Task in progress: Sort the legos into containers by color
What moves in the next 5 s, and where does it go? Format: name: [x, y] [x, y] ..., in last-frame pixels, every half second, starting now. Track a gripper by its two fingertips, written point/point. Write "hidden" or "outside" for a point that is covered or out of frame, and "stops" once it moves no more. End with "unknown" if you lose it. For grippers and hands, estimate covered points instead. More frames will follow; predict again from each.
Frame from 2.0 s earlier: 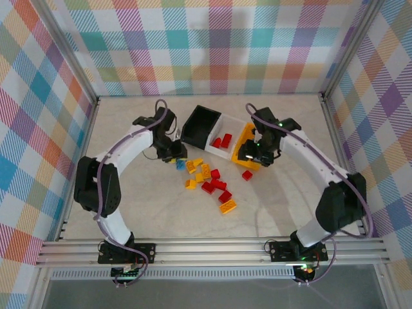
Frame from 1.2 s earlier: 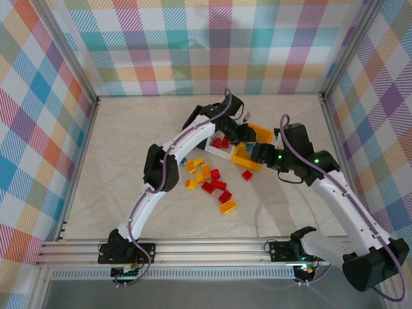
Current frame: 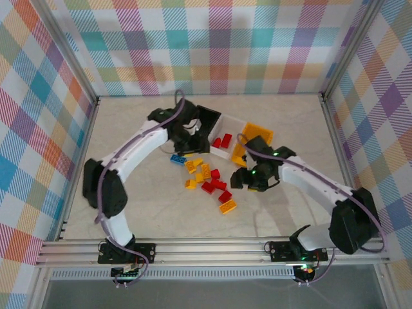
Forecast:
long yellow lego brick: [228, 207] [228, 207] [230, 207] [231, 202] [231, 165] [206, 126] [202, 128] [199, 132] [197, 132] stops
robot's left gripper: [193, 155]/[207, 153] [171, 176]/[186, 173] [165, 178]/[181, 175] [163, 178]/[179, 175] [165, 179]/[181, 176] [164, 183]/[180, 180] [158, 186]/[175, 182] [155, 190]/[172, 186] [158, 187]/[175, 182] [170, 184]/[186, 180] [177, 185]/[191, 185]
robot's right gripper: [234, 187]/[248, 189] [220, 209]/[238, 203] [219, 211]/[236, 204] [223, 209]/[236, 203] [222, 169]/[236, 168] [198, 120]/[209, 125] [195, 116]/[205, 122] [193, 112]/[206, 122] [198, 113]/[213, 121] [226, 160]/[242, 166] [236, 181]/[249, 185]

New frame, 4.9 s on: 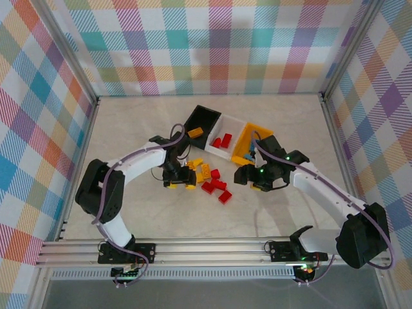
small yellow lego brick: [191, 184] [191, 184] [189, 185] [188, 185] [189, 163] [194, 130] [202, 135] stops
robot's left gripper: [177, 186]/[191, 186] [180, 184]/[193, 184] [183, 185]/[194, 185] [184, 185]/[193, 184] [186, 162]/[195, 160] [190, 130]/[199, 127] [193, 129]/[205, 125] [185, 141]/[198, 136] [166, 177]/[181, 173] stops
robot's right gripper: [236, 182]/[250, 186] [235, 179]/[248, 183] [236, 179]/[248, 184] [234, 178]/[247, 183] [235, 179]/[248, 183] [238, 180]/[251, 184] [240, 183]/[254, 188] [238, 189]/[255, 194] [219, 195]/[236, 196] [216, 193]/[234, 194] [221, 198]/[237, 199]

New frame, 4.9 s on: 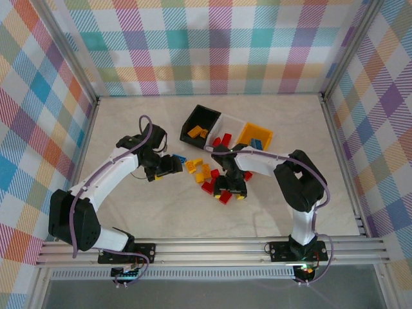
red lego brick: [225, 197] [232, 199] [229, 180] [227, 160] [224, 142] stops
robot's left gripper: [162, 177]/[178, 171] [164, 178]/[180, 172] [163, 181]/[179, 176] [163, 184]/[180, 176] [163, 183]/[180, 176] [172, 178]/[189, 171] [192, 178]/[209, 173] [187, 180]/[205, 175] [184, 181]/[203, 177] stops
robot's right gripper: [219, 197]/[236, 198] [228, 201]/[236, 201] [233, 187]/[240, 188] [224, 142]/[231, 143] [218, 138]/[229, 140] [230, 151]/[245, 153] [243, 182]/[261, 188] [245, 176]/[260, 185] [240, 168]/[254, 176] [241, 166]/[254, 174] [244, 172]/[255, 177]

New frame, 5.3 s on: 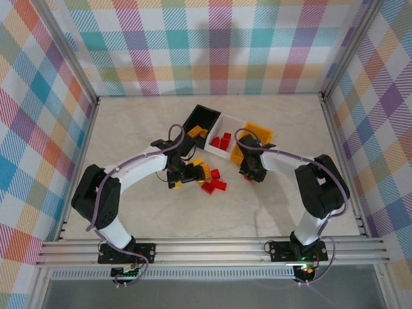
small red lego brick: [248, 176] [241, 161] [233, 147] [225, 138] [227, 141] stops
blue lego brick: hidden hidden hidden hidden hidden hidden [178, 159] [178, 159] [178, 159] [184, 152] [234, 139]
robot's left gripper: [181, 186]/[200, 181] [181, 186]/[200, 181] [181, 186]/[200, 181] [172, 186]/[192, 180] [168, 185]/[188, 178] [165, 172]/[180, 162] [173, 163]/[186, 150] [173, 164]/[182, 155] [173, 164]/[178, 159] [184, 152]/[189, 147] [235, 136]/[242, 133]
robot's right gripper: [246, 172]/[254, 176] [248, 175]/[255, 178] [236, 150]/[242, 153] [219, 130]/[229, 134] [227, 146]/[238, 151] [231, 160]/[242, 165] [231, 163]/[242, 167] [233, 165]/[244, 170] [235, 166]/[245, 171] [242, 165]/[253, 170] [256, 168]/[269, 173]

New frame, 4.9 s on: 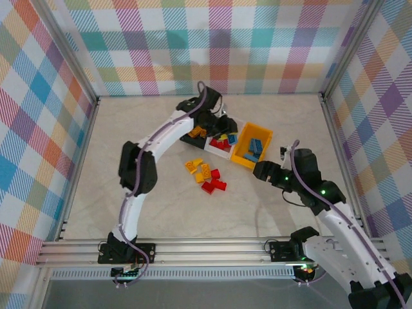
blue lego brick: [232, 138] [247, 146] [244, 147] [243, 147] [243, 147] hidden hidden hidden [243, 147] stops
long red lego brick: [219, 185] [219, 185] [219, 185] [219, 185] [219, 185] [220, 179] [221, 172] [223, 164] [221, 138] [219, 136] [218, 140]
robot's left gripper: [230, 136]/[236, 133] [243, 139]/[252, 135] [237, 141]/[248, 137] [192, 163]/[204, 158] [169, 167]/[182, 160] [163, 170]/[176, 163] [163, 170]/[176, 163] [166, 170]/[178, 162] [165, 179]/[178, 172] [164, 186]/[176, 178] [165, 186]/[179, 178]
robot's right gripper: [254, 168]/[267, 173] [257, 168]/[272, 174] [252, 169]/[267, 176] [229, 185]/[244, 182] [224, 197]/[230, 183] [219, 191]/[223, 178] [221, 188]/[222, 184] [223, 177]/[225, 173] [218, 138]/[222, 137] [218, 141]/[222, 140] [216, 141]/[223, 140]

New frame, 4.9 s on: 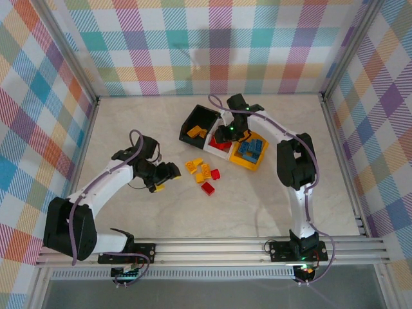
red lego brick: [208, 189] [208, 189] [208, 189] [208, 189] [208, 189] hidden hidden hidden hidden hidden [225, 131]
robot's left gripper: [164, 186]/[178, 177] [167, 184]/[181, 174] [172, 181]/[186, 170] [169, 184]/[185, 172] [159, 191]/[176, 177] [153, 195]/[170, 180] [152, 195]/[169, 180] [152, 197]/[169, 182] stops
robot's right gripper: [217, 142]/[223, 140] [216, 136]/[226, 134] [219, 158]/[228, 154] [212, 197]/[222, 189] [204, 197]/[216, 187] [203, 195]/[214, 186] [207, 190]/[213, 185] [212, 190]/[217, 186] [214, 159]/[220, 158] [219, 129]/[225, 130] [219, 130]/[227, 132]

